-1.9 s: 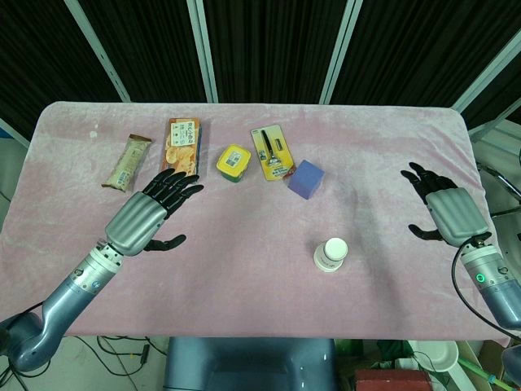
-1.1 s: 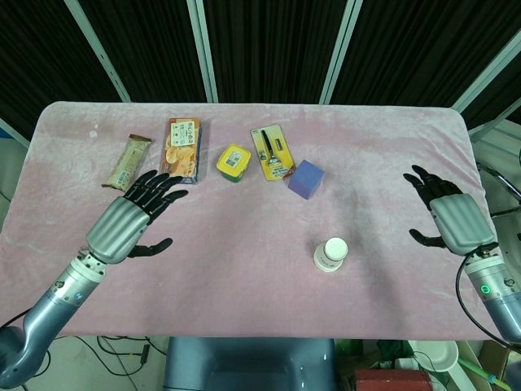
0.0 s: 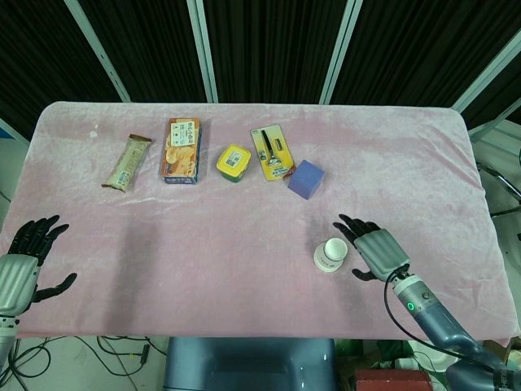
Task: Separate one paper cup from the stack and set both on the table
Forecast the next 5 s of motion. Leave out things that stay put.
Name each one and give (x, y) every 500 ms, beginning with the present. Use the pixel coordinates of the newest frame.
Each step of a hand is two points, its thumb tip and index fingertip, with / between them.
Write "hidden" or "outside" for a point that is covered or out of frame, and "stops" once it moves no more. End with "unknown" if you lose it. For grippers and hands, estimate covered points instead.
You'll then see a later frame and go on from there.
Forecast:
stack of white paper cups: (331, 255) (331, 255) (331, 255) (329, 253) (332, 235) (336, 207) (320, 202) (301, 215) (285, 223) (282, 222) (279, 225)
single white paper cup: (330, 257) (330, 257) (330, 257) (327, 255) (327, 237) (329, 209) (314, 203) (294, 217) (279, 224) (276, 224) (272, 226)
left robot hand: (76, 275)/(68, 226) (72, 271)/(64, 222) (72, 270)/(64, 222) (74, 270)/(67, 224) (101, 255)/(100, 211) (177, 227)/(183, 190) (226, 220)/(237, 189) (246, 223)/(256, 197) (254, 224)/(262, 203) (255, 225)/(264, 207) (252, 225)/(262, 210)
right robot hand: (353, 270)/(334, 223) (337, 270)/(317, 231) (334, 270)/(319, 239) (330, 266)/(319, 242) (334, 246)/(328, 220) (341, 214)/(336, 190) (328, 207)/(322, 184) (308, 218)/(301, 197) (291, 224)/(286, 204) (290, 223)/(284, 203) (286, 226)/(280, 206)

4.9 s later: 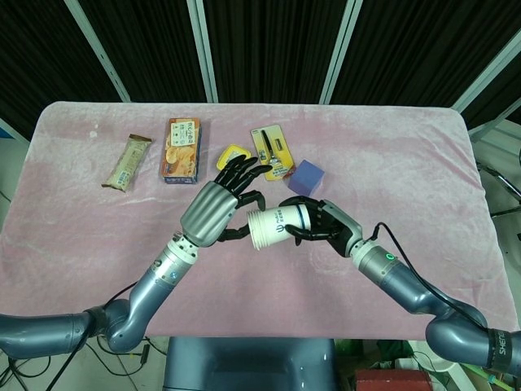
stack of white paper cups: (278, 226) (281, 224) (282, 223) (282, 223) (284, 223) (303, 215) (325, 213) (341, 227) (335, 243) (326, 248) (325, 248)
single white paper cup: (272, 226) (274, 226) (276, 224) (277, 224) (276, 224) (268, 221) (228, 219) (163, 224) (133, 228) (133, 232) (132, 239)
left robot hand: (252, 226)/(263, 210) (252, 218)/(260, 211) (253, 216)/(258, 211) (254, 214)/(259, 210) (253, 215)/(257, 211) (246, 211)/(249, 207) (218, 208)/(221, 204) (164, 212)/(167, 209) (136, 216)/(138, 213) (136, 218)/(139, 215) (138, 218)/(143, 213)
right robot hand: (286, 226)/(279, 206) (288, 226)/(282, 205) (289, 224)/(283, 204) (289, 225)/(283, 205) (292, 224)/(287, 203) (308, 217)/(303, 196) (329, 217)/(325, 196) (342, 237)/(338, 213) (334, 257)/(327, 233) (324, 262)/(315, 239) (322, 262)/(313, 239)

